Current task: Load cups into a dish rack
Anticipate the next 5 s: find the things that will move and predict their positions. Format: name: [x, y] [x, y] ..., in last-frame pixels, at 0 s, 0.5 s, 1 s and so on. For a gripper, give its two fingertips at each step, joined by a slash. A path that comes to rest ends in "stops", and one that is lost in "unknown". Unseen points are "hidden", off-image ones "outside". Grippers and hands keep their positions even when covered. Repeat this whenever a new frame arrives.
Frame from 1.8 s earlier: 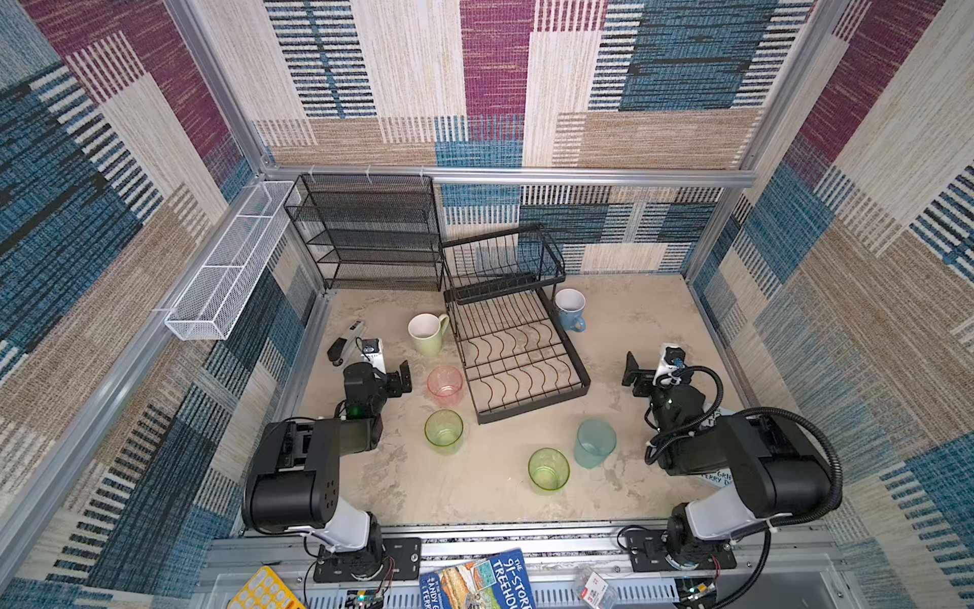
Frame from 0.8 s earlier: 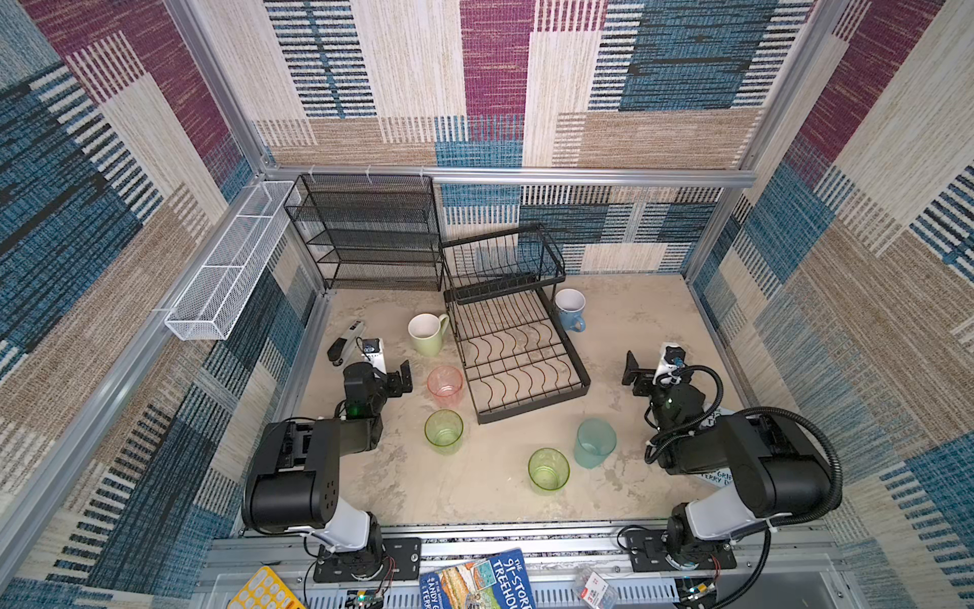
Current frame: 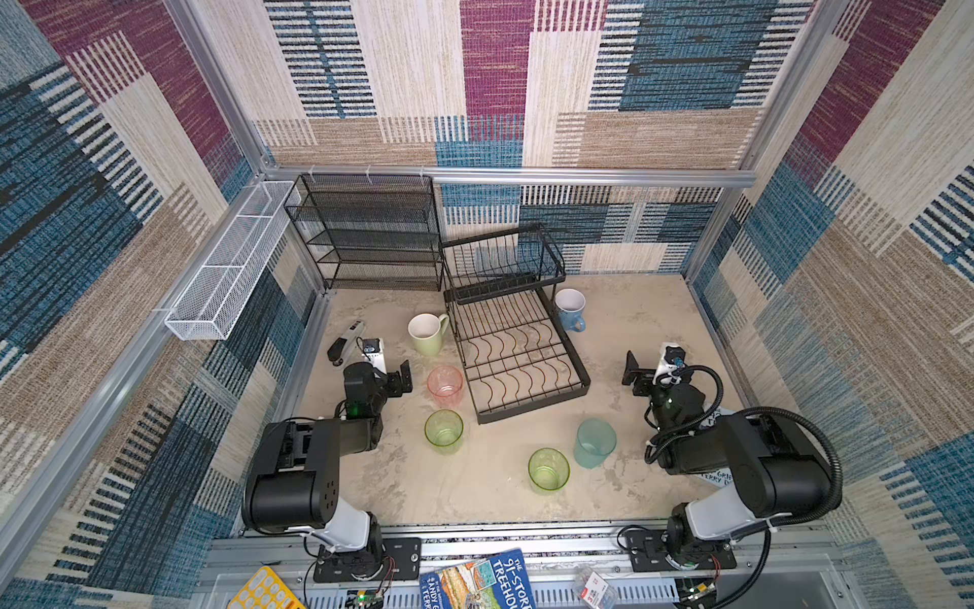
pale green mug: [428, 333] [428, 333] [428, 333] [428, 333] [428, 333] [428, 333] [428, 333] [425, 336] [422, 340] [431, 347] [458, 357]
robot's left gripper: [371, 365]/[407, 363] [366, 357]/[403, 355] [352, 343]/[390, 335] [355, 336]/[391, 326] [382, 336]/[406, 326] [398, 338]/[414, 330] [405, 333]/[417, 326] [411, 336]/[413, 335] [405, 347]/[408, 346] [403, 353]/[406, 352] [415, 355]/[419, 354]
robot's right gripper: [630, 353]/[670, 356] [633, 348]/[673, 350] [645, 327]/[685, 335] [642, 304]/[677, 318] [616, 315]/[650, 325] [607, 326]/[641, 334] [603, 327]/[637, 333] [602, 325]/[635, 332] [597, 322]/[630, 328] [582, 333]/[609, 342] [574, 329]/[597, 343]

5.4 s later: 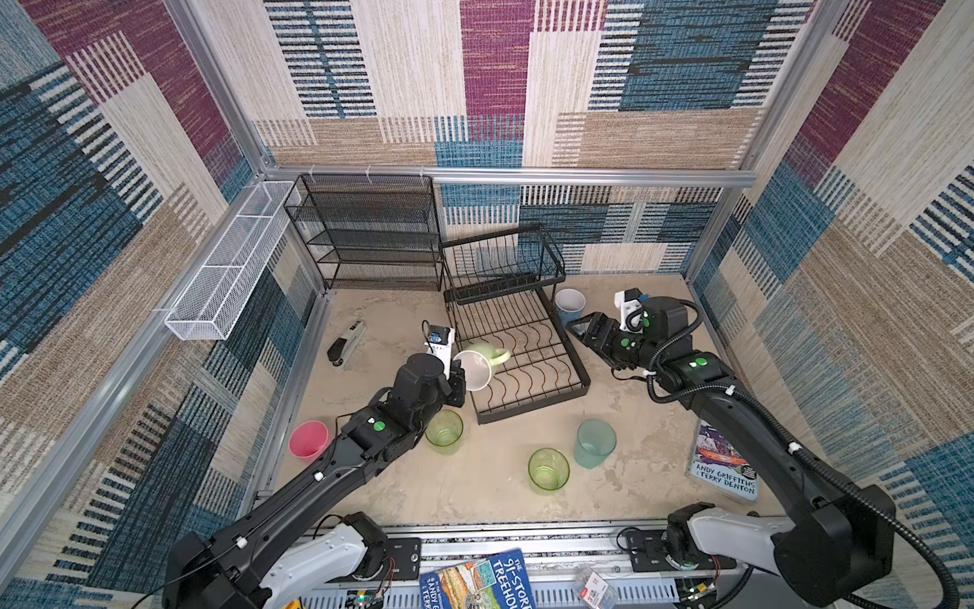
pale green mug: [479, 365] [517, 356] [531, 343] [537, 343] [544, 346] [549, 346] [556, 340] [572, 326] [577, 322] [571, 327] [558, 336]
robot's left gripper: [455, 361]/[459, 362] [492, 351]/[495, 352] [506, 338]/[510, 340] [513, 337]/[516, 339] [522, 342]/[526, 344] [523, 343]/[527, 345] [519, 336]/[536, 345] [511, 339]/[536, 350] [496, 354]/[521, 365] [465, 359]/[492, 366] [446, 362]/[472, 366]
robot's right gripper: [566, 326]/[587, 343] [560, 333]/[575, 352] [555, 343]/[566, 361] [557, 343]/[565, 358] [560, 347]/[563, 356] [562, 350]/[564, 354] [572, 344]/[573, 348] [588, 327]/[591, 330] [594, 323]/[597, 325] [581, 336]/[585, 337] [568, 343]/[573, 343]

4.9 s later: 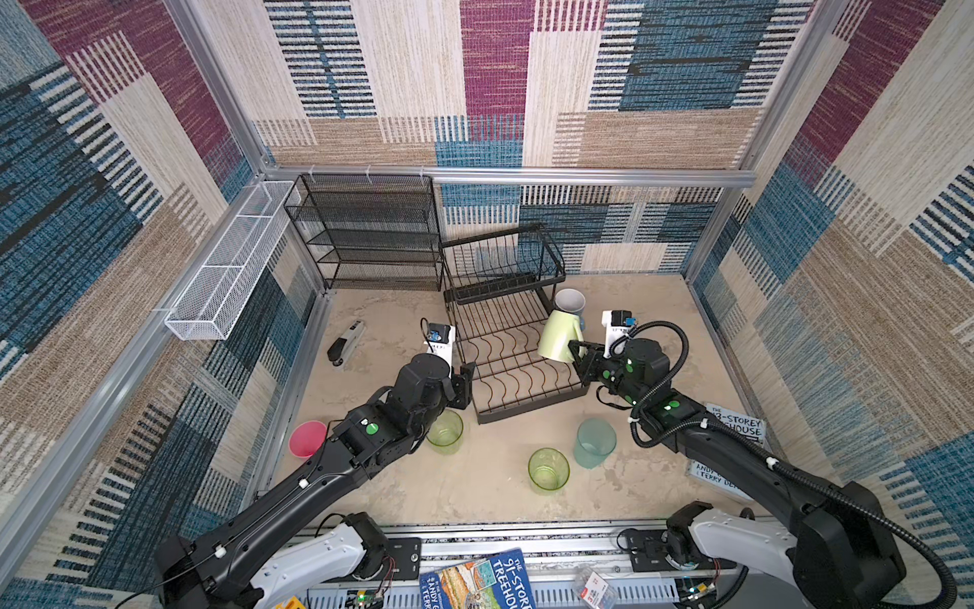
pale green mug: [560, 336] [548, 335] [539, 332] [533, 326] [525, 317] [518, 308] [513, 304] stops
robot's left gripper: [448, 361]/[474, 365] [441, 363]/[466, 367] [437, 354]/[463, 357] [431, 347]/[457, 351] [424, 346]/[449, 350] [421, 346]/[445, 350] stops
robot's right gripper: [570, 343]/[574, 343] [554, 344]/[559, 344] [547, 340]/[552, 339] [538, 334]/[543, 333] [530, 325]/[536, 324] [520, 316]/[525, 315] [516, 313]/[521, 312] [510, 311]/[515, 310] [511, 316]/[516, 314] [511, 321]/[516, 319] [508, 327]/[513, 325]

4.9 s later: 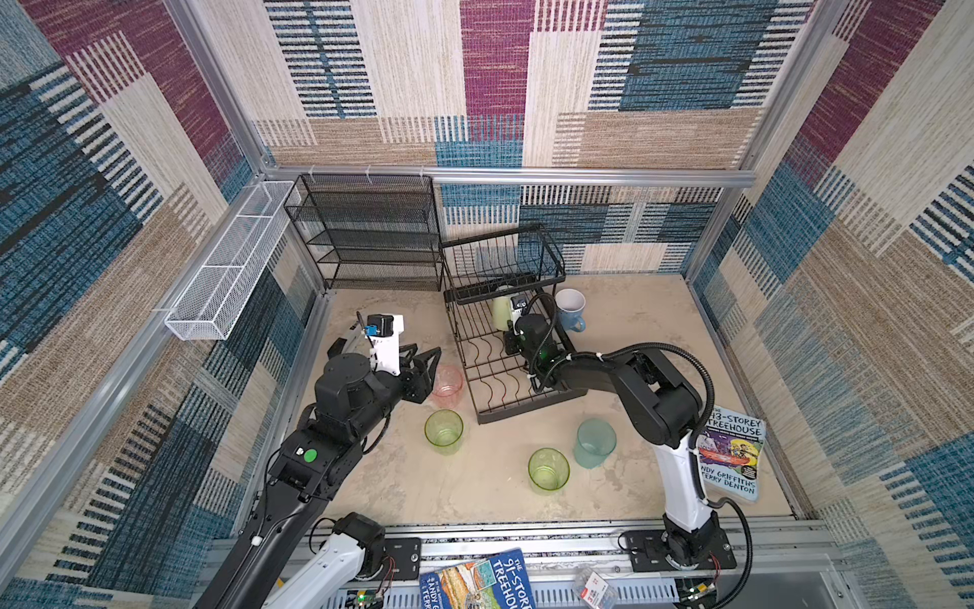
robot's left gripper: [417, 346]/[440, 350] [416, 346]/[439, 350] [412, 345]/[438, 349] [407, 344]/[436, 347] [407, 345]/[435, 348] [407, 346]/[434, 349] [408, 347]/[435, 349] [407, 347]/[436, 349] [403, 348]/[435, 350] [403, 371]/[434, 370] [418, 389]/[446, 385]
robot's right gripper: [509, 323]/[514, 322] [510, 326]/[516, 325] [505, 338]/[526, 333] [509, 342]/[534, 335] [514, 329]/[532, 325] [516, 320]/[525, 317] [511, 314]/[521, 311] [512, 332]/[530, 325] [515, 350]/[540, 339] [533, 358]/[561, 346] [538, 374]/[564, 367]

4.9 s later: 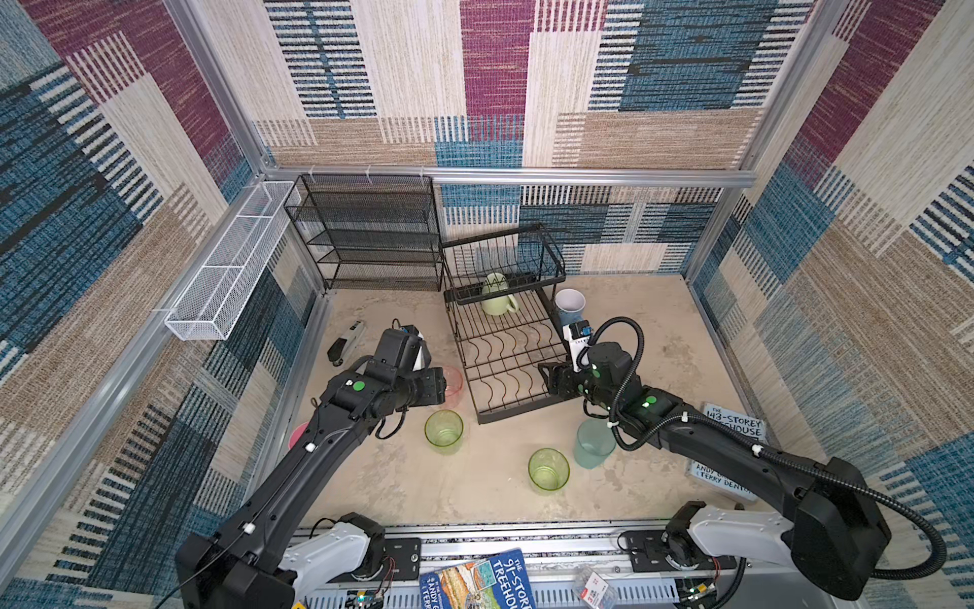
translucent pink cup: [444, 384] [444, 384] [444, 384] [445, 383] [442, 373] [459, 360] [481, 347] [512, 332] [536, 324] [556, 320] [563, 320]
robot's left gripper: [416, 387]/[445, 384] [416, 386]/[441, 381] [421, 387]/[440, 383] [429, 388]/[434, 387] [425, 377]/[428, 376] [429, 375]/[431, 374] [459, 358]/[461, 358] [495, 337]/[496, 336] [522, 324]/[523, 324] [542, 325]/[543, 325] [550, 323]/[551, 322]
robot's right gripper: [539, 366]/[565, 359] [536, 382]/[561, 375] [534, 384]/[558, 377] [533, 385]/[557, 378] [528, 375]/[551, 368] [516, 361]/[538, 361] [516, 334]/[530, 350] [546, 311]/[548, 340] [559, 302]/[557, 335] [568, 295]/[564, 329] [572, 298]/[569, 327]

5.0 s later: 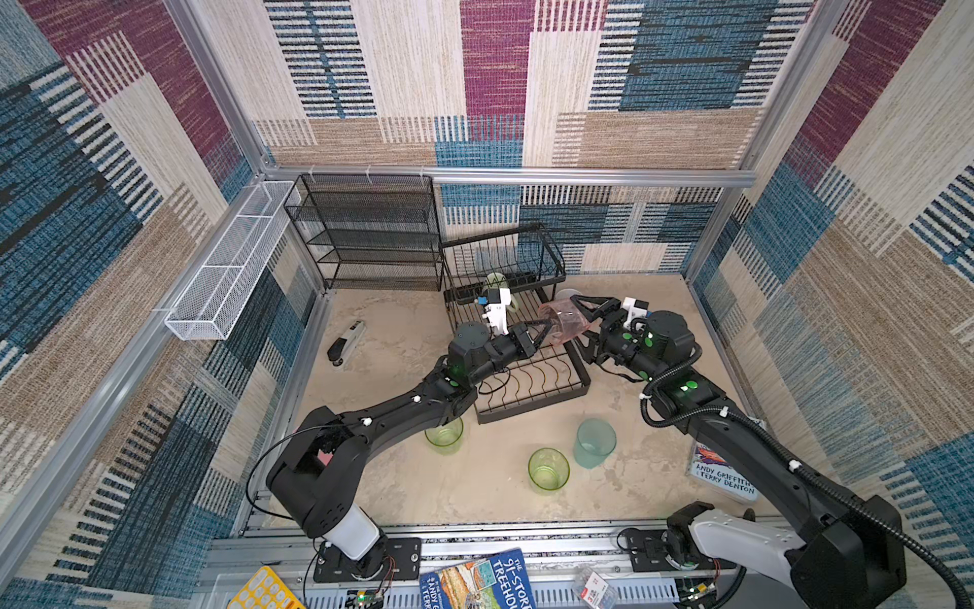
translucent pink cup: [563, 320] [566, 318] [574, 311] [569, 318] [558, 321] [539, 315] [523, 309] [522, 302] stops
robot's left gripper: [550, 323]/[551, 322] [551, 322]/[556, 321] [543, 325]/[556, 321] [495, 333]/[515, 328] [434, 341]/[457, 333] [421, 335]/[445, 328] [411, 338]/[435, 332] stops
robot's right gripper: [572, 298]/[569, 327] [576, 297]/[574, 323] [584, 289]/[586, 313] [577, 291]/[592, 309] [541, 326]/[566, 330] [521, 321]/[547, 318] [512, 310]/[537, 305] [513, 306]/[538, 300] [513, 307]/[537, 301] [512, 308]/[539, 302] [511, 313]/[544, 305]

